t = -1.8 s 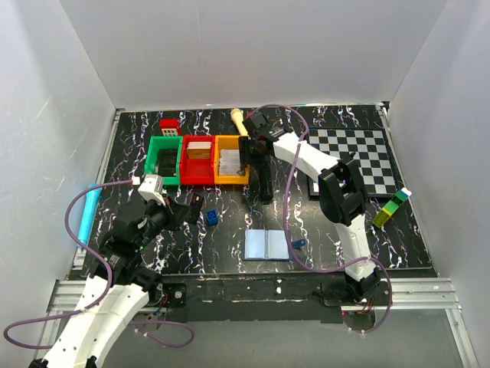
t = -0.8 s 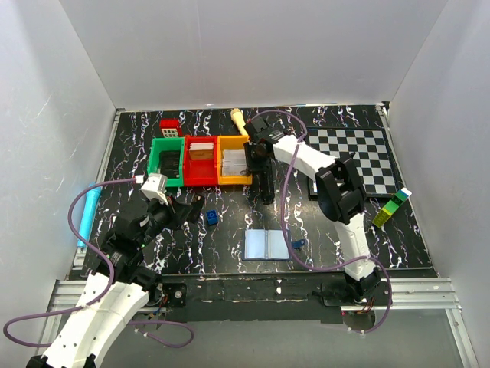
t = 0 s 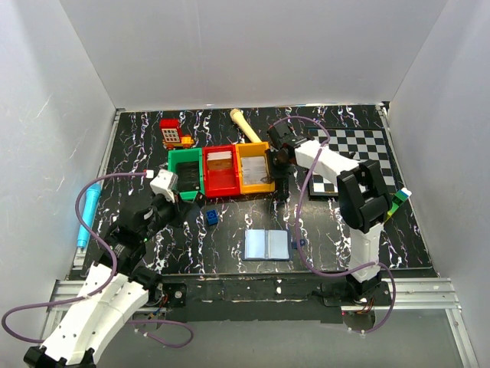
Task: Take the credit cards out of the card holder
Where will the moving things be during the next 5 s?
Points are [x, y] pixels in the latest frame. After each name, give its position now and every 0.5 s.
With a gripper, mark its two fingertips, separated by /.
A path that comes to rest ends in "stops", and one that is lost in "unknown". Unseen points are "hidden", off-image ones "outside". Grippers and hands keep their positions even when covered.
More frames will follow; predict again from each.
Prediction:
black credit card: [193, 209] [192, 197] [197, 189] [199, 186] stops
robot's left gripper: [194, 204]/[194, 204] [191, 193]/[191, 193] [199, 177]/[199, 177] [198, 182]/[198, 182] [202, 179]/[202, 179] [192, 180]/[192, 180] [192, 181]/[192, 181] [194, 182]/[194, 182] [199, 191]/[199, 191] stops
robot's right gripper: [270, 180]/[275, 180] [276, 184]/[285, 184] [272, 175]/[290, 176] [281, 206]/[296, 203] [289, 216]/[303, 212] [286, 220]/[299, 217] [285, 221]/[298, 218] [282, 220]/[296, 219] [280, 221]/[293, 219] stops

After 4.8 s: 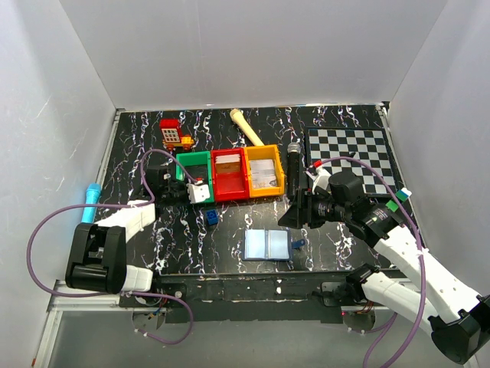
robot's left gripper: [200, 191]/[200, 191] [199, 189]/[200, 192] [198, 176]/[199, 181] [197, 174]/[199, 180] [199, 177]/[199, 177] [197, 163]/[198, 164] [179, 138]/[207, 146] [221, 200]/[242, 203] [240, 242]/[264, 247] [241, 241]/[266, 247] [253, 242]/[272, 249]
robot's right gripper: [279, 221]/[292, 219] [279, 221]/[292, 220] [278, 221]/[292, 220] [278, 222]/[292, 220] [278, 222]/[292, 220] [278, 222]/[292, 221] [286, 221]/[302, 220] [293, 239]/[311, 241] [293, 242]/[305, 244] [295, 240]/[296, 240] [287, 239]/[287, 239]

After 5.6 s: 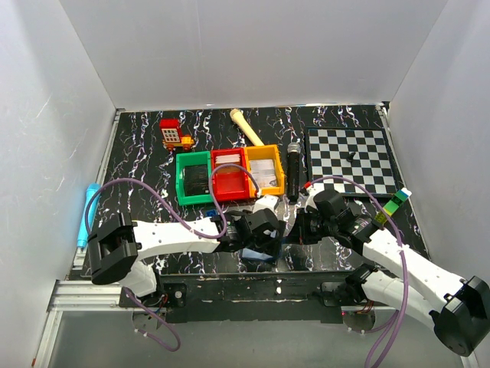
blue card holder: [264, 244] [264, 244] [264, 244] [264, 244] [266, 243] [268, 242] [270, 242] [273, 241] stops
robot's left gripper: [258, 240]/[279, 247] [259, 242]/[276, 248] [255, 241]/[271, 246] [259, 239]/[278, 246] [260, 240]/[277, 247] [251, 238]/[267, 244] [245, 235]/[264, 240] [262, 235]/[280, 243] [270, 234]/[289, 243] [266, 231]/[285, 240] [262, 230]/[281, 237]

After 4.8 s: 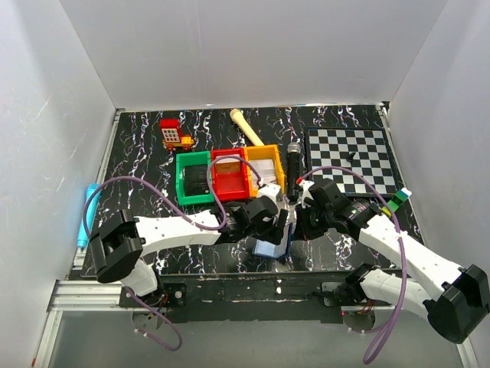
robot's left gripper: [263, 227]/[282, 235] [264, 231]/[283, 239] [268, 233]/[287, 241] [268, 233]/[286, 241] [259, 233]/[277, 240] [250, 227]/[269, 233] [266, 226]/[281, 232] [262, 236]/[273, 239] [260, 241]/[269, 244] [256, 241]/[266, 243] [256, 240]/[264, 243]
robot's right gripper: [295, 236]/[295, 236] [294, 237]/[294, 237] [294, 237]/[294, 237] [294, 237]/[294, 237] [294, 237]/[294, 237] [295, 236]/[296, 236] [300, 229]/[309, 228] [280, 239]/[281, 239] [282, 248]/[282, 248] [283, 246]/[286, 246] [275, 235]/[281, 234]

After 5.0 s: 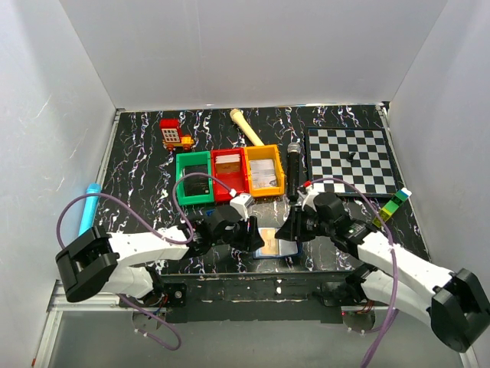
robot's right gripper: [275, 234]/[282, 234] [276, 243]/[282, 244] [275, 242]/[283, 243] [275, 242]/[283, 243] stops

